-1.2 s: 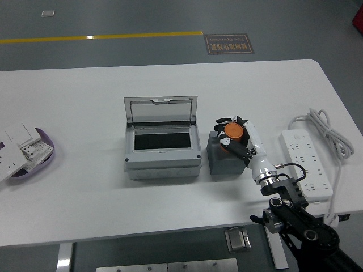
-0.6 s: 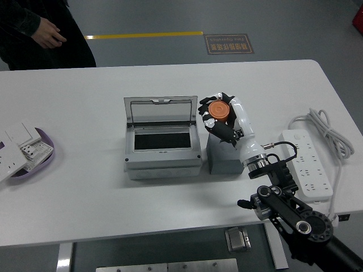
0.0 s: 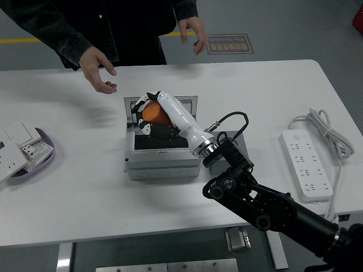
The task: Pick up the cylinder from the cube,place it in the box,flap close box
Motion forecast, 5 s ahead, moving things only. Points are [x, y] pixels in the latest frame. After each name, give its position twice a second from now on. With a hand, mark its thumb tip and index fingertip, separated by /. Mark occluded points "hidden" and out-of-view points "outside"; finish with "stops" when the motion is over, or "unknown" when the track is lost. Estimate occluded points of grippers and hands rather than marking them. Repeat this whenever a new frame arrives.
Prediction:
orange cylinder: [157, 115] [164, 124] [161, 130] [160, 137] hidden hidden hidden hidden hidden hidden hidden
transparent box flap: [161, 110] [161, 110] [161, 110] [161, 110] [161, 110] [161, 111] [161, 112] [162, 124] [162, 139] stops
white and black robot hand: [140, 123]/[133, 111] [153, 134]/[147, 121] [149, 139]/[143, 126] [147, 146]/[141, 132] [143, 146]/[137, 127] [148, 119]/[147, 99] [158, 102]/[161, 84] [162, 125]/[159, 106] [162, 149]/[155, 128] [206, 124]/[204, 108] [265, 96]/[267, 80]
human hand on the left: [116, 74]/[115, 91] [136, 99]/[125, 128] [138, 98]/[125, 128] [138, 98]/[125, 128] [139, 98]/[125, 128] [140, 99]/[125, 128] [141, 100]/[125, 128] [142, 103]/[126, 131] [124, 90]/[112, 113] outside outside
human hand on the right: [184, 44]/[196, 53] [179, 97]/[198, 121] [181, 97]/[198, 123] [180, 97]/[197, 124] [180, 97]/[197, 124] [180, 97]/[198, 124] [181, 97]/[198, 124] [182, 102]/[201, 122] [182, 97]/[201, 111] outside outside

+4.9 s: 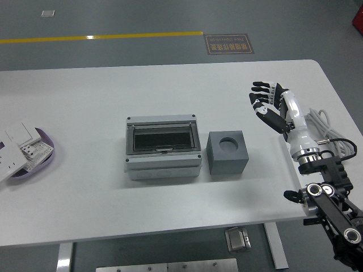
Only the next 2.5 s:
white and black robot hand: [251, 95]/[253, 83] [321, 97]/[324, 69] [328, 94]/[333, 66] stops

